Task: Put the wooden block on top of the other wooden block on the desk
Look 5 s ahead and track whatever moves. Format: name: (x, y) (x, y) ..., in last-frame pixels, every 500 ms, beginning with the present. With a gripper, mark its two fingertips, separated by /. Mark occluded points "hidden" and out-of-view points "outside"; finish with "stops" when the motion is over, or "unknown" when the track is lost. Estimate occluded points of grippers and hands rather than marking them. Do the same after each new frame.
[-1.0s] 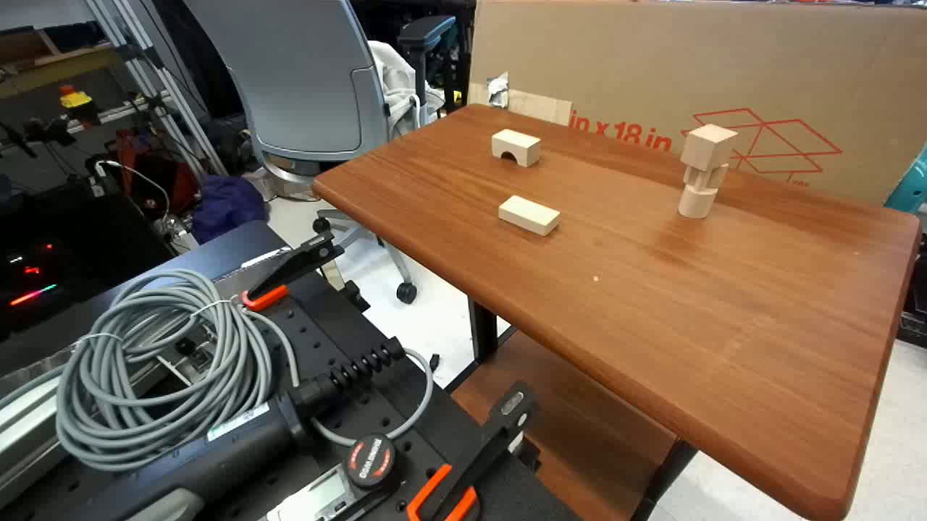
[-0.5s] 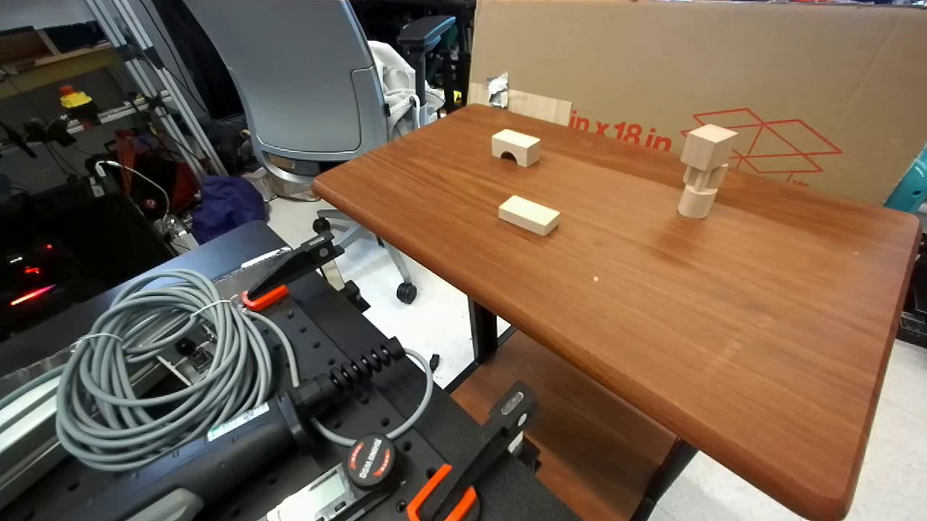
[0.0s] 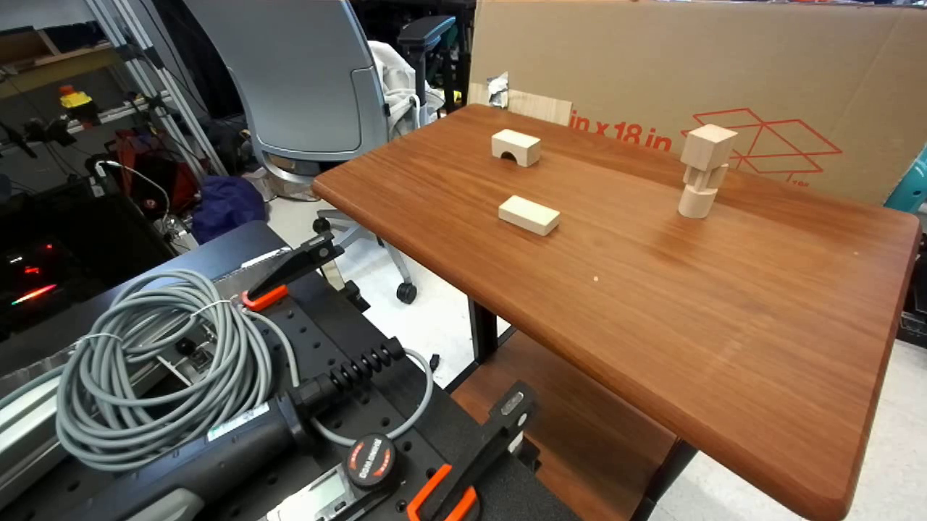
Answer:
gripper: outside outside outside outside outside (509, 15)/(449, 9) (530, 73)/(471, 65) (532, 125)/(478, 113) (537, 133)/(485, 122) (539, 144)/(488, 133) (531, 150)/(495, 141)

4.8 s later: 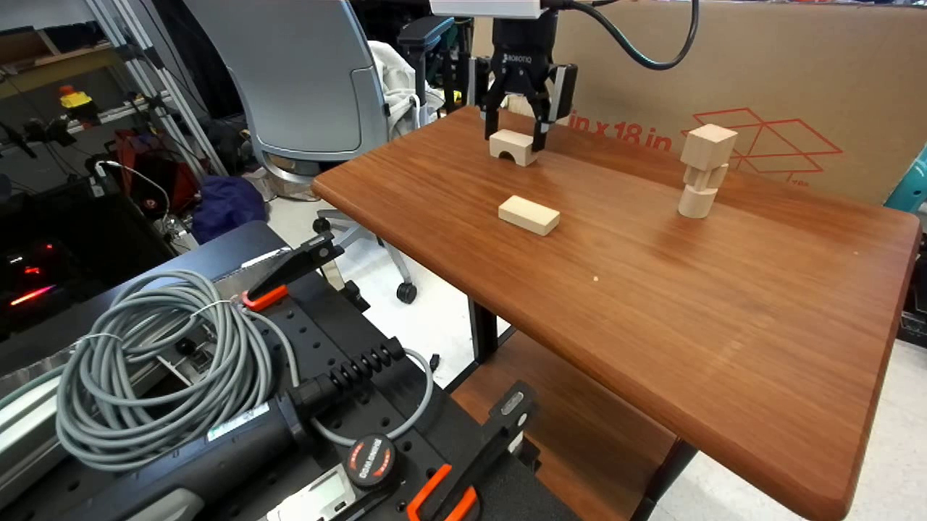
wooden arch block: (513, 146) (511, 115) (507, 72) (526, 111) (529, 156) (520, 180) (523, 188) (528, 192) (529, 196) stops
gripper: (537, 150)/(492, 140) (532, 132)/(496, 123) (530, 75)/(494, 63) (551, 119)/(512, 103) (560, 167)/(514, 153) (549, 191)/(503, 177) (560, 184)/(512, 172) (565, 194)/(513, 185) (557, 199)/(505, 190) (568, 195)/(494, 183) (549, 152)/(483, 132)

